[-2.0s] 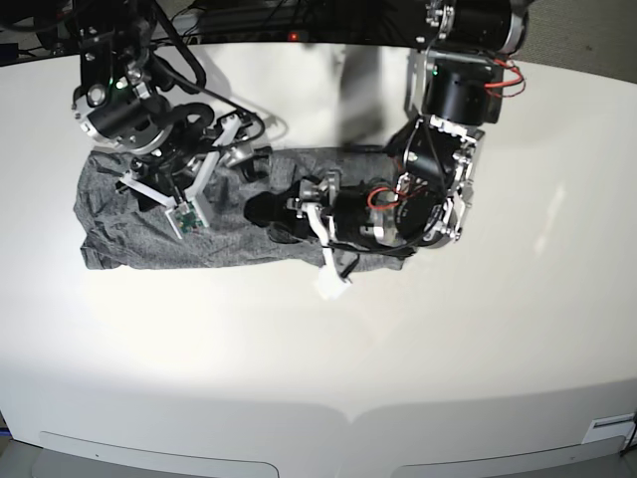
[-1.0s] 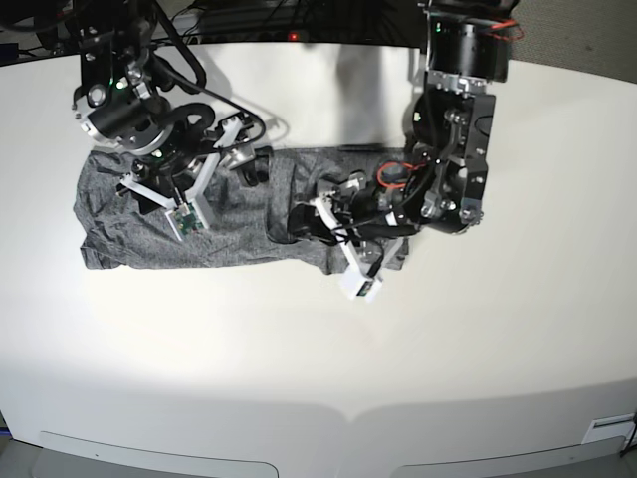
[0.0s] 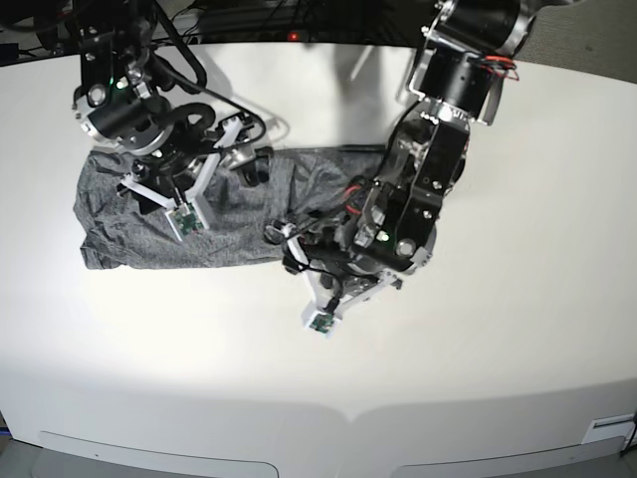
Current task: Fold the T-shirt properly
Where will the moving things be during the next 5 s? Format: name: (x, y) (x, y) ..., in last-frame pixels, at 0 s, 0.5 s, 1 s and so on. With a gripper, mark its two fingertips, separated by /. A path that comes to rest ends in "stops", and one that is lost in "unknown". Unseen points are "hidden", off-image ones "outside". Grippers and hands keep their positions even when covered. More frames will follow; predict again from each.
robot's left gripper: (315, 276)/(289, 262) (318, 236)/(291, 227) (286, 276)/(259, 263) (368, 241)/(345, 224) (325, 220)/(301, 202) (213, 217)/(192, 191) (328, 231)/(303, 212) (339, 178)/(314, 159) (393, 221)/(362, 212) (387, 209)/(358, 203) (308, 200)/(279, 192)
robot's right gripper: (259, 189)/(212, 219) (259, 189)/(212, 219) (260, 189)/(213, 219) (228, 309)/(174, 330) (193, 348)/(140, 364) (194, 348)/(140, 364) (197, 344)/(143, 362) (196, 343)/(143, 361) (197, 339)/(144, 357) stops

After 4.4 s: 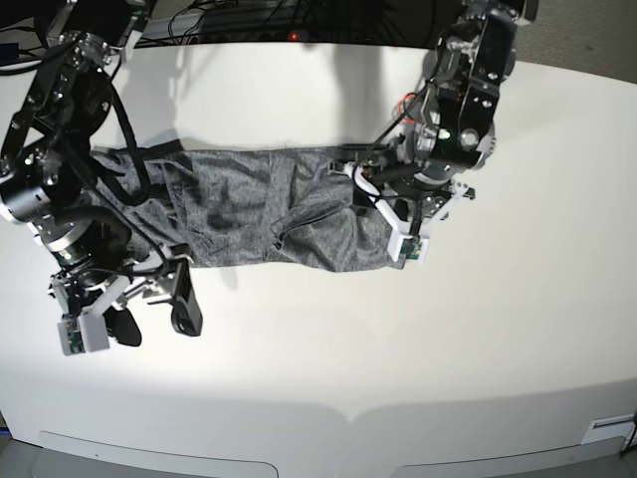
grey T-shirt: (245, 208) (245, 208) (245, 208) (245, 208) (244, 209) (243, 210) (244, 211) (246, 211) (281, 220) (261, 220) (261, 220)
robot's left gripper: (387, 216)/(357, 210) (325, 196)/(296, 189) (310, 226)/(281, 215) (330, 224)/(301, 212) (337, 231)/(308, 218) (262, 217)/(237, 200) (281, 245)/(255, 225) (356, 212)/(332, 194) (409, 221)/(385, 207) (366, 205)/(341, 191) (370, 204)/(345, 190)
robot's right gripper: (197, 338)/(144, 356) (197, 337)/(144, 355) (197, 337)/(144, 355) (197, 337)/(144, 355) (197, 336)/(144, 354) (198, 336)/(145, 354) (198, 333)/(145, 351) (186, 284)/(137, 303) (150, 245)/(104, 264) (127, 196)/(92, 194) (104, 210)/(70, 208)

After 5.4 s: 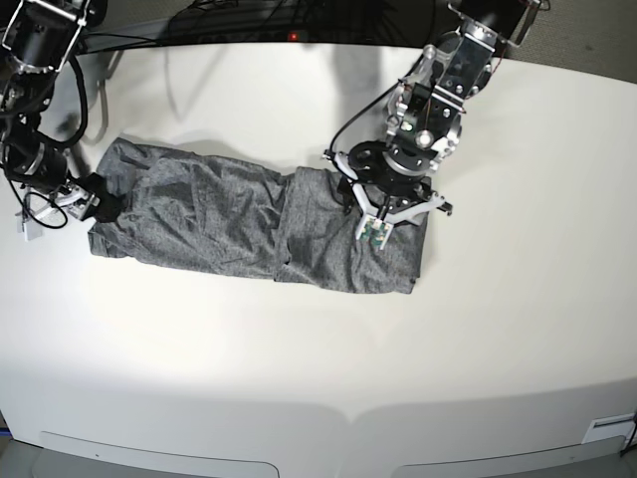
grey T-shirt: (261, 220) (261, 220) (287, 225) (305, 223) (320, 219) (333, 216) (340, 215) (347, 216) (351, 216) stops
robot's left gripper: (370, 204)/(345, 190) (370, 204)/(345, 190) (370, 204)/(345, 190) (365, 200)/(339, 185) (382, 225)/(355, 208) (484, 218)/(458, 204) (485, 212)/(459, 198) (485, 212)/(458, 198) (487, 220)/(460, 206) (442, 275)/(410, 263) (409, 194)/(381, 181)
robot's right gripper: (122, 216)/(96, 208) (131, 215)/(119, 212) (182, 257)/(181, 257) (270, 300)/(269, 300) (324, 317)/(323, 317) (366, 301)/(365, 301) (413, 284)/(411, 285) (447, 279)/(435, 286) (395, 346)/(381, 351) (263, 313)/(247, 318) (323, 335)/(306, 342)

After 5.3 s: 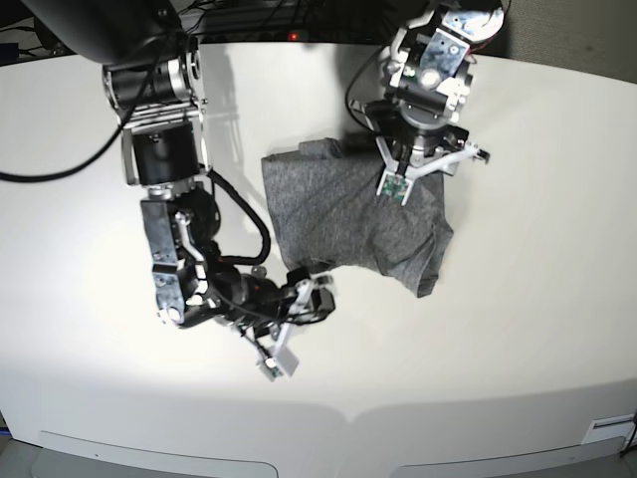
grey T-shirt: (359, 206) (350, 191) (341, 185) (333, 184) (324, 182) (332, 187) (340, 191) stops
robot's left gripper: (419, 167)/(391, 154) (413, 174)/(385, 161) (397, 185)/(370, 169) (403, 147)/(377, 132) (395, 181)/(371, 164) (398, 227)/(376, 210) (405, 240)/(383, 223) (401, 307)/(376, 288) (465, 263)/(433, 247) (552, 84)/(522, 69) outside
robot's right gripper: (341, 311)/(324, 321) (314, 243)/(299, 252) (273, 195)/(260, 204) (269, 186)/(256, 196) (274, 160)/(261, 169) (296, 152)/(284, 160) (301, 179)/(289, 187) (246, 275)/(232, 279) (147, 212)/(130, 221) (120, 45)/(100, 57) outside

